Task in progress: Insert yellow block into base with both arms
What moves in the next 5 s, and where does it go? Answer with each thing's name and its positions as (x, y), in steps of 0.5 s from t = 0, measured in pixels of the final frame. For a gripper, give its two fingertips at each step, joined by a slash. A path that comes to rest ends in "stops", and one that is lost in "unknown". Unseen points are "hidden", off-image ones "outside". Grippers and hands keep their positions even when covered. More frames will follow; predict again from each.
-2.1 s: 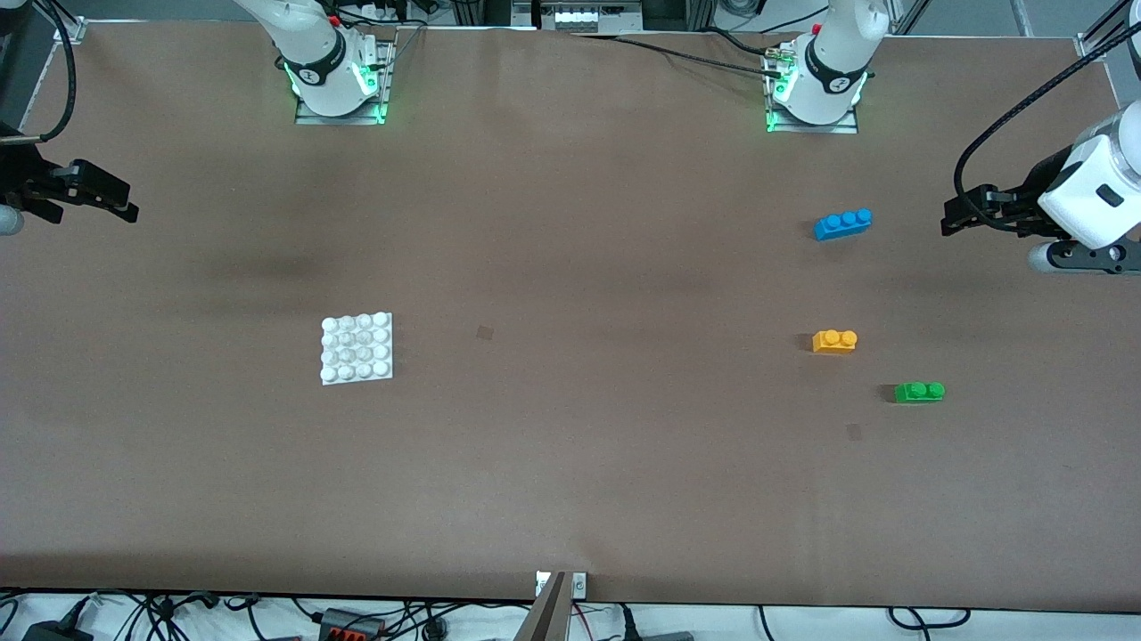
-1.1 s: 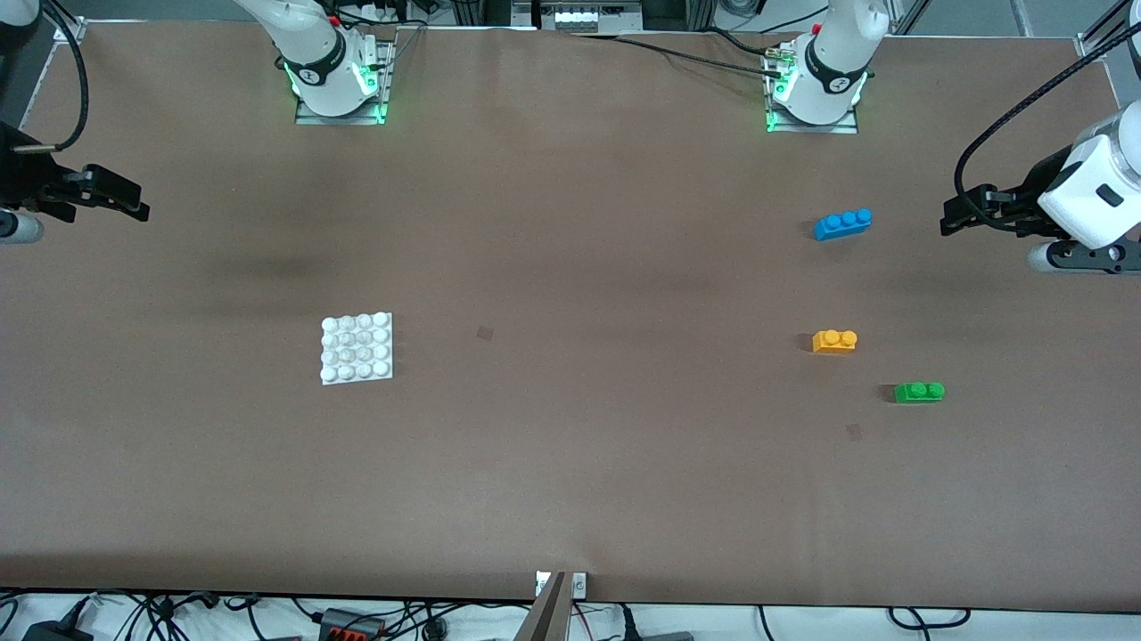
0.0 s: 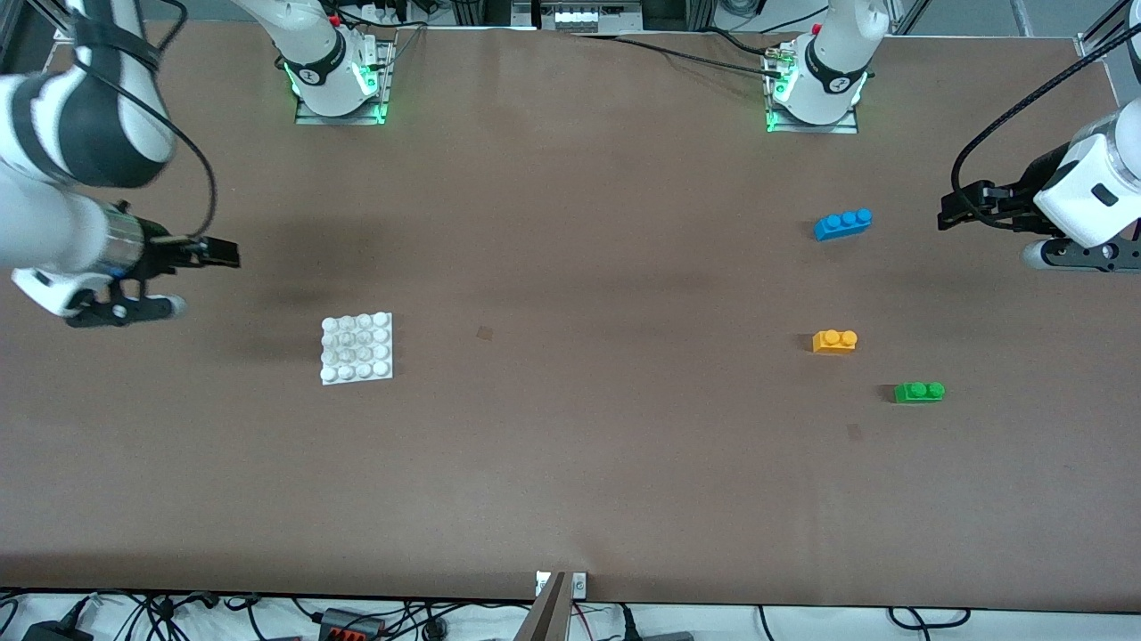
white studded base: (357, 347) (357, 347) (357, 347) (357, 347) (359, 347) (374, 345) (420, 338) (485, 337) (544, 337) (591, 332) (610, 326)
robot's left gripper: (940, 223)/(1009, 225) (935, 223)/(1003, 226) (878, 297)/(936, 300) (811, 312)/(862, 322) (805, 330)/(853, 341) (810, 336)/(858, 348) (813, 338)/(860, 350) (813, 337)/(859, 348) stops
robot's right gripper: (177, 269)/(236, 262) (257, 334)/(309, 326) (301, 348)/(347, 343) (316, 352)/(362, 347) (322, 353)/(361, 349) (336, 352)/(370, 348) (386, 343)/(418, 339) (454, 336)/(478, 334) (511, 338)/(536, 336) (559, 334)/(585, 331) (576, 329)/(603, 325)

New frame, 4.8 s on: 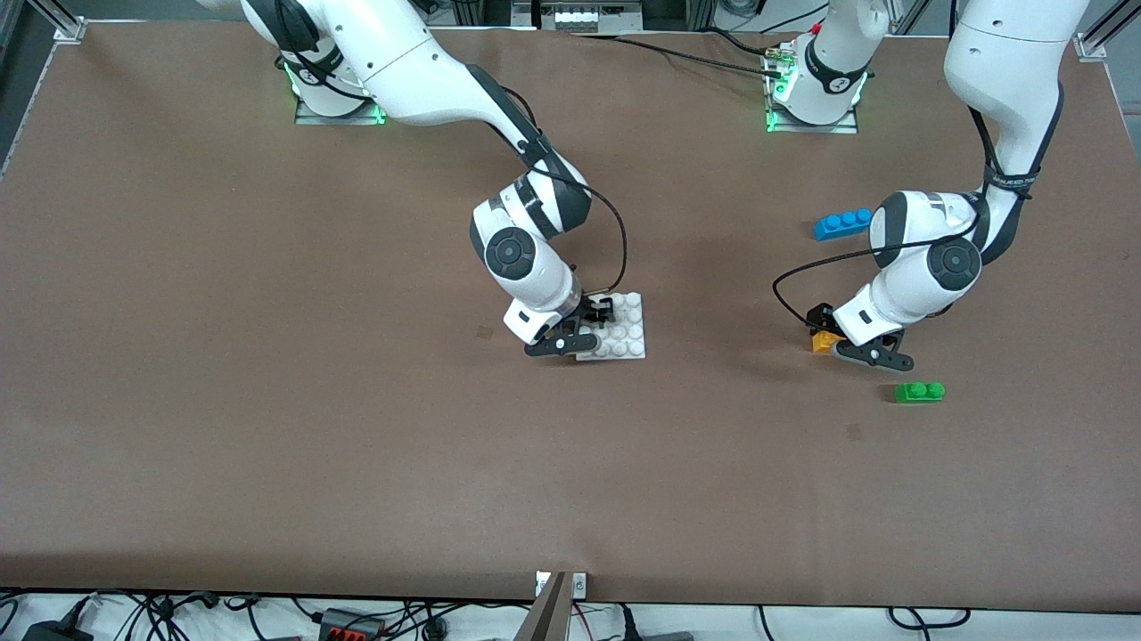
yellow block: (834, 342) (833, 342) (831, 343) (829, 342) (825, 338) (777, 328) (704, 314) hidden hidden hidden hidden
robot's left gripper: (812, 331)/(857, 342) (815, 334)/(850, 342) (816, 336)/(848, 344) (814, 335)/(847, 344) (810, 330)/(843, 339) (765, 315)/(799, 324) (702, 304)/(737, 310) (633, 286)/(668, 292) (609, 288)/(643, 294) (590, 277)/(624, 284) (591, 292)/(624, 301)
robot's right gripper: (576, 327)/(602, 324) (570, 335)/(603, 331) (479, 340)/(530, 340) (349, 307)/(411, 310) (202, 293)/(268, 280) (113, 254)/(177, 236) (94, 212)/(162, 200) (62, 215)/(131, 215) (61, 212)/(131, 212) (62, 204)/(131, 205) (70, 197)/(138, 198)

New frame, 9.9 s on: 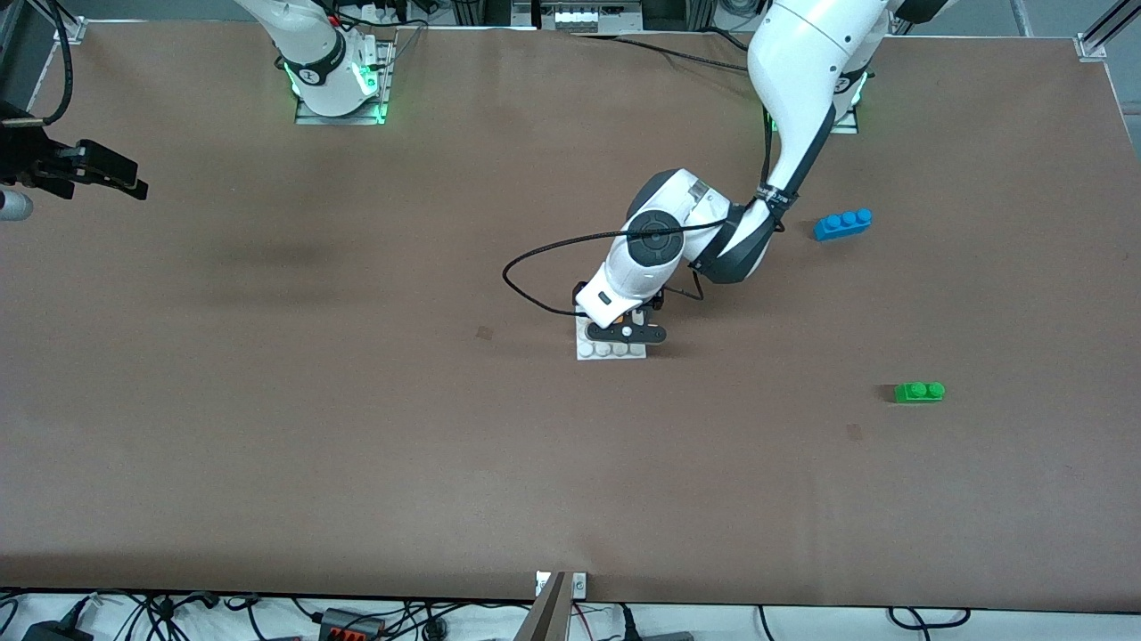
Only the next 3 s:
robot's left gripper: (588, 304)/(634, 307) (593, 298)/(643, 301) (606, 272)/(661, 279) (668, 285)/(725, 286) (624, 238)/(680, 254) (744, 284)/(802, 298) (867, 265)/(929, 267)
robot's right gripper: (75, 192)/(142, 193) (80, 193)/(148, 193) (86, 194)/(154, 192) (103, 196)/(172, 191) stops

